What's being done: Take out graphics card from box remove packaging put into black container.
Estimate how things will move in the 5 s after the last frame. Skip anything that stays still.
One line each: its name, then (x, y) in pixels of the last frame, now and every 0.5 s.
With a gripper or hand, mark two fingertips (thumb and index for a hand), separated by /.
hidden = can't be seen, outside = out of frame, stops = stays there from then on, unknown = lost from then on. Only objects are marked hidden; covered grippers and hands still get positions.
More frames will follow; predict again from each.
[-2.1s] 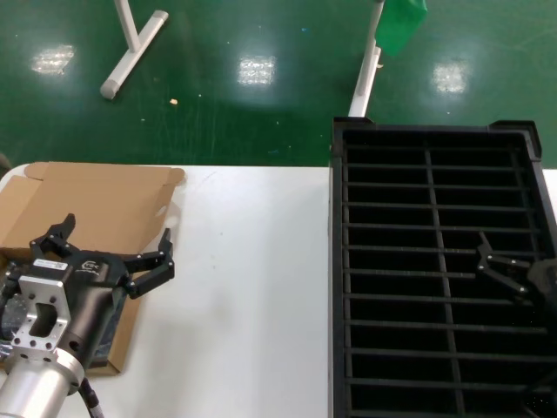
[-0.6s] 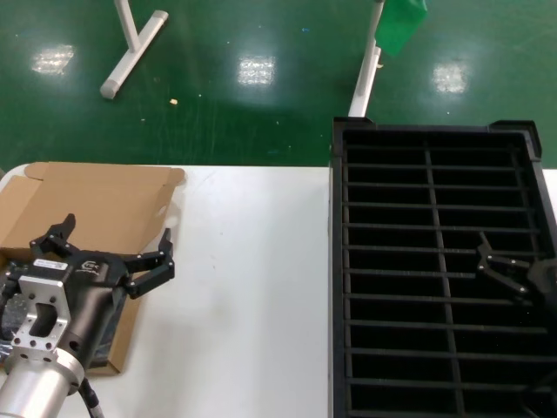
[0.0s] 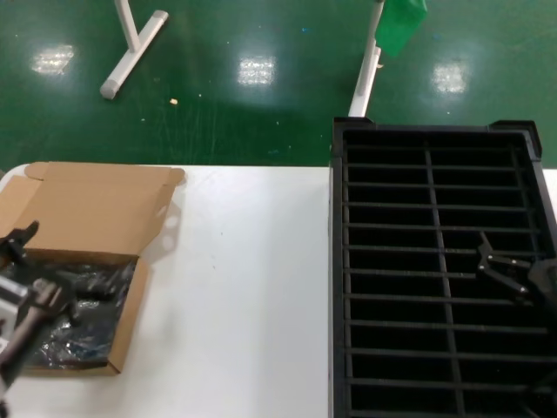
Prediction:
translucent antistatic bag: (57, 307) (57, 307) (57, 307) (62, 301) (64, 298) (64, 298) (64, 298) (64, 294) (51, 279) (56, 259) (103, 262)
black graphics card: (45, 305) (45, 305) (45, 305) (50, 299) (52, 296) (52, 296) (52, 296) (52, 293) (40, 277) (46, 258) (94, 263)
robot's left gripper: (34, 229)/(119, 268) (5, 263)/(50, 338) outside/(20, 336) (29, 245)/(55, 315) (36, 246)/(60, 312) (38, 262)/(57, 316) (45, 277)/(57, 310) (49, 287)/(53, 296) (30, 264)/(32, 269) (19, 230)/(20, 235) (58, 232)/(58, 238)

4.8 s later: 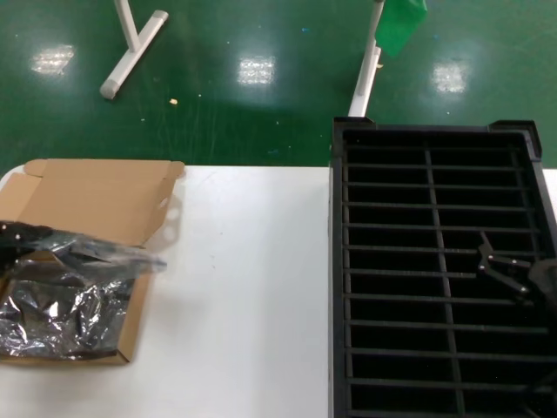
translucent antistatic bag: (77, 256) (142, 270) (204, 274) (266, 279) (265, 289) (264, 300) (263, 311) (273, 309) (284, 315) (292, 337) (290, 354)
black graphics card: (68, 256) (134, 273) (197, 277) (259, 282) (258, 292) (256, 302) (255, 313) (265, 310) (276, 314) (280, 334) (276, 353)
robot's left gripper: (42, 229)/(42, 234) (110, 251)/(110, 257) (180, 247)/(180, 254) (240, 260)/(240, 267) (248, 280)/(249, 288) (227, 290)/(227, 297) (234, 290)/(234, 298) (239, 294)/(239, 301) (261, 285)/(261, 292) (261, 310)/(261, 317) (265, 328)/(264, 336)
robot's right gripper: (487, 240)/outside (487, 240)/outside (487, 240)/outside (487, 240)/outside (448, 252)/(536, 227) (384, 290)/(455, 238) (362, 335)/(415, 282) (363, 318)/(389, 288) (357, 339)/(367, 327) (346, 355)/(350, 349) (340, 361)/(345, 356)

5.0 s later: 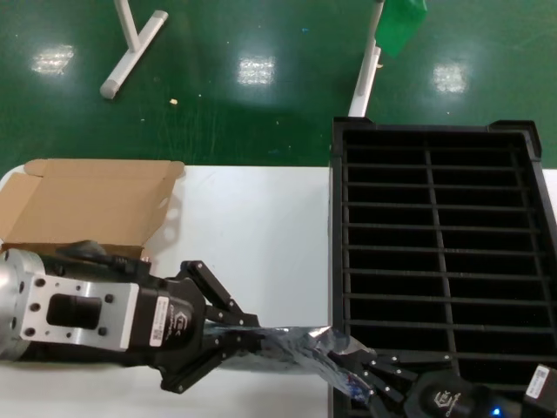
translucent antistatic bag: (290, 354) (283, 346) (286, 353) (286, 360) (283, 371) (297, 372) (295, 389) (297, 389) (292, 376) (275, 376) (264, 378)
black graphics card: (276, 353) (270, 341) (274, 348) (273, 357) (265, 373) (278, 368) (272, 394) (275, 394) (271, 381) (256, 385) (249, 388)
robot's left gripper: (265, 328)/(264, 336) (254, 317)/(253, 324) (256, 320)/(256, 327) (261, 331)/(260, 338) (265, 352)/(264, 361) (277, 342)/(276, 350) (277, 375)/(276, 384) (283, 374)/(282, 382) (281, 358)/(280, 367) (269, 350)/(269, 358) (262, 346)/(261, 355)
robot's right gripper: (340, 361)/(345, 356) (339, 373)/(343, 367) (329, 386)/(333, 381) (323, 384)/(327, 378) (319, 377)/(328, 364) (310, 402)/(330, 369) outside/(353, 354) outside/(356, 349) (315, 407)/(350, 351) (315, 387)/(335, 356) (320, 371)/(328, 358)

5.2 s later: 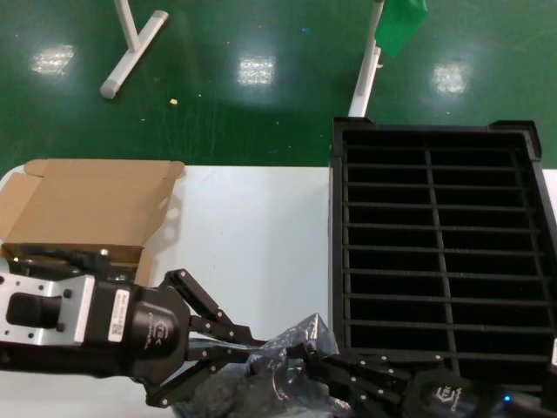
translucent antistatic bag: (263, 377) (266, 372) (270, 368) (279, 364) (287, 362) (288, 366) (288, 369) (274, 371) (268, 376) (265, 368) (267, 363)
black graphics card: (250, 386) (252, 381) (255, 377) (258, 371) (261, 367) (260, 371) (259, 375) (250, 381) (251, 387) (253, 373) (259, 368)
robot's left gripper: (259, 342)/(258, 350) (257, 335)/(256, 343) (264, 340)/(263, 348) (262, 344)/(261, 352) (266, 347)/(265, 355) (277, 355)/(276, 364) (265, 357)/(264, 365) (264, 351)/(263, 360) (259, 349)/(258, 357) (240, 332)/(239, 340) (230, 323)/(229, 330)
robot's right gripper: (324, 367)/(329, 359) (328, 364)/(331, 359) (326, 361)/(330, 355) (313, 360)/(324, 344) (304, 377)/(329, 339) (300, 394)/(338, 332) (297, 391)/(332, 335) (299, 375)/(320, 341) (306, 354)/(313, 343) (313, 349)/(320, 339) (317, 349)/(324, 339)

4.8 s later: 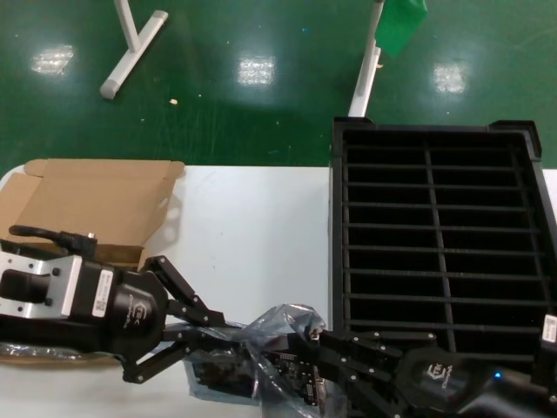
translucent antistatic bag: (265, 363) (269, 364) (271, 361) (277, 331) (278, 333) (278, 327) (276, 321) (274, 315) (272, 308) (282, 317) (280, 321)
black graphics card: (258, 368) (262, 368) (263, 363) (261, 338) (265, 334) (268, 325) (267, 320) (266, 316) (265, 312) (276, 317) (273, 319)
human hand: outside outside outside outside outside outside outside outside outside (25, 65)/(19, 75) (86, 53)/(80, 63)
robot's left gripper: (230, 325)/(229, 332) (233, 323)/(232, 330) (238, 325)/(237, 332) (240, 318)/(240, 325) (241, 312)/(240, 319) (247, 301)/(246, 308) (260, 295)/(259, 303) (246, 290)/(246, 297) (247, 286)/(246, 293) (257, 292)/(257, 299) (262, 294)/(261, 301)
robot's right gripper: (316, 348)/(323, 338) (319, 351)/(326, 341) (318, 346)/(325, 335) (333, 323)/(346, 305) (344, 338)/(374, 299) (340, 358)/(384, 300) (318, 371)/(358, 315) (337, 345)/(362, 313) (348, 331)/(360, 317) (338, 330)/(341, 325) (330, 324)/(333, 319)

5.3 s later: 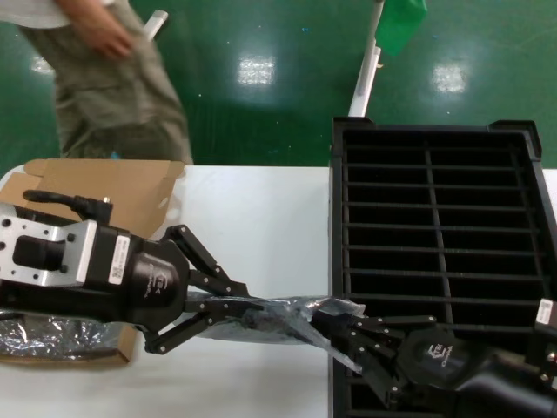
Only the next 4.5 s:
translucent antistatic bag: (277, 323) (284, 333) (290, 336) (290, 339) (278, 344) (251, 347) (204, 325) (157, 300) (132, 295) (142, 292)
black graphics card: (270, 320) (275, 328) (279, 331) (277, 336) (267, 346) (255, 354) (268, 333) (285, 308) (378, 255) (470, 232)
human hand: (132, 44)/(125, 55) (183, 71)/(174, 81) (326, 59)/(319, 70) (413, 51)/(406, 64) outside outside outside outside outside outside
robot's left gripper: (256, 298)/(255, 305) (267, 303)/(266, 311) (278, 308)/(277, 316) (276, 307)/(275, 315) (272, 311)/(271, 319) (244, 304)/(243, 312) (189, 287)/(189, 294) (108, 276)/(108, 283) (77, 277)/(77, 283) (96, 278)/(96, 284)
robot's right gripper: (325, 325)/(329, 319) (317, 337)/(326, 325) (315, 348)/(339, 317) (319, 347)/(342, 315) (322, 337)/(334, 321) (324, 334)/(330, 326) (335, 323)/(341, 316) (351, 288)/(358, 282) (430, 232)/(438, 224) (517, 218)/(524, 207)

